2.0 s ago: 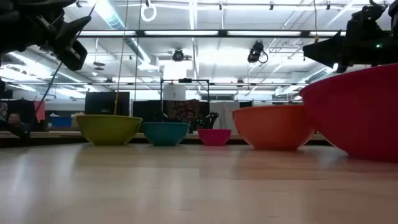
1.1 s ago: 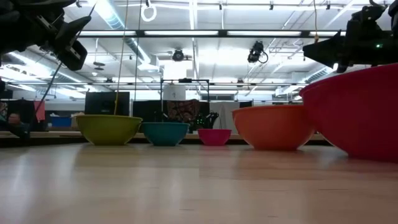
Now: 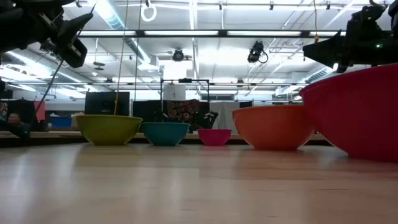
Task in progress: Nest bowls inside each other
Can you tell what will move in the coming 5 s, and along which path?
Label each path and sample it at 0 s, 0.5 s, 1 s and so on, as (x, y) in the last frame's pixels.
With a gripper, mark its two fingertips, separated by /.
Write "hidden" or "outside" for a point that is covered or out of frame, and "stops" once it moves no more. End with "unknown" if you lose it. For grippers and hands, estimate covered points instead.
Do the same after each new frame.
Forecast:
large red bowl: (386, 112) (386, 112) (386, 112) (387, 105) (387, 103) (389, 101) (389, 98) (390, 98) (391, 98) (397, 93) (365, 100)
orange bowl: (276, 128) (276, 128) (276, 128) (276, 128) (276, 128) (276, 128) (278, 128) (252, 123) (259, 85) (299, 32) hidden
small pink bowl: (215, 137) (215, 137) (215, 137) (215, 137) (215, 137) (215, 137) (215, 137) (204, 137) stops
robot's left gripper: (93, 15)/outside (111, 31)/(108, 19) (137, 34)/(138, 23) (189, 54)/(190, 49) (221, 78)/(220, 75) (239, 99)/(237, 103) (247, 110)/(243, 115) (234, 117)/(234, 117) (236, 71)/(236, 71) (269, 20)/(268, 21) (310, 46)/(310, 46)
robot's right gripper: (302, 50)/(303, 54) (303, 47)/(304, 51) (307, 29)/(306, 37) (297, 39)/(298, 47) (300, 52)/(302, 60) (296, 36)/(297, 46) (283, 8)/(281, 20) outside outside outside outside

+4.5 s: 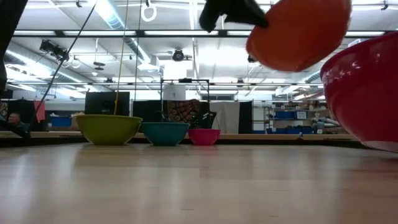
large red bowl: (397, 93) (365, 100) (333, 106) (313, 110) stops
lime green bowl: (109, 129) (109, 129) (109, 129) (109, 129) (109, 129) (109, 129) (109, 129) (108, 122) (141, 93) (230, 45) (279, 55)
robot's left gripper: (269, 20)/(268, 21) (310, 46)/(310, 46) (281, 86)/(276, 90) (271, 50)/(264, 54) (192, 59)/(189, 63) (129, 102)/(131, 106) (115, 114)/(116, 123) (107, 131)/(107, 135) (130, 108)/(130, 108) (223, 65)/(223, 65) (251, 82)/(251, 82)
robot's right gripper: outside outside outside outside outside (266, 3)/(265, 11) (264, 0)/(264, 9) outside/(264, 7) outside/(263, 5) outside/(267, 7) outside/(269, 5)

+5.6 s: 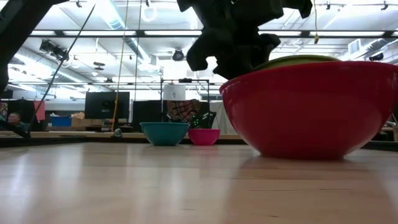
teal bowl: (165, 134) (165, 134) (165, 134) (165, 134) (163, 133) (173, 117) (237, 65) hidden hidden hidden hidden
robot's left gripper: (273, 92)/(262, 97) (236, 66)/(221, 63) (182, 99)/(178, 101) (170, 115)/(169, 119) (163, 134)/(161, 138) (163, 127)/(163, 127) (238, 68)/(238, 68) (264, 88)/(264, 88) (285, 82)/(277, 87) (220, 84)/(215, 85) (200, 116)/(198, 120)
robot's right gripper: outside/(269, 4) outside/(268, 2) outside/(269, 5) outside/(267, 6) outside/(267, 6) outside/(266, 5) outside/(269, 3) outside/(269, 3) outside/(270, 4) outside/(270, 7) (269, 4)/(269, 11)

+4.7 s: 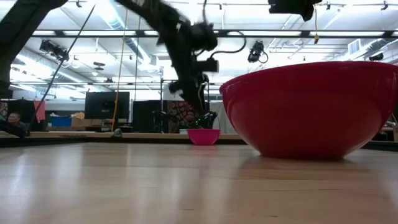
small pink bowl: (204, 137) (204, 137) (201, 135) (198, 134) (203, 122) (252, 52) (298, 45) hidden hidden hidden hidden
robot's left gripper: (206, 110)/(203, 113) (200, 121)/(197, 125) (199, 125)/(195, 129) (193, 138)/(191, 142) (201, 129)/(201, 129) (248, 65)/(248, 65) (289, 60)/(289, 61) (289, 100)/(288, 101) (289, 99)/(282, 104) (256, 77)/(249, 78) (205, 61)/(201, 60)
robot's right gripper: (270, 2)/(271, 10) (269, 4)/(269, 11) (269, 3)/(269, 11) outside/(269, 5) outside/(269, 5) outside/(272, 1) outside outside outside outside (283, 10)/(283, 18)

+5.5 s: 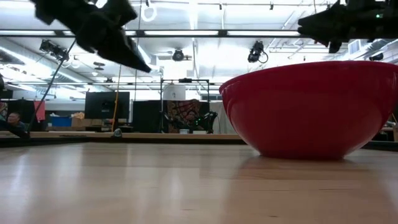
robot's left gripper: (152, 71)/(149, 70) (123, 73)/(120, 70) (112, 68)/(109, 64) (108, 66)/(101, 61) (84, 43)/(71, 34) (44, 34)/(16, 22) (45, 33)/(18, 18) stops
robot's right gripper: (297, 23)/(297, 29) (307, 33)/(305, 40) (305, 50)/(304, 56) (304, 62)/(303, 68) (304, 54)/(303, 62) stops

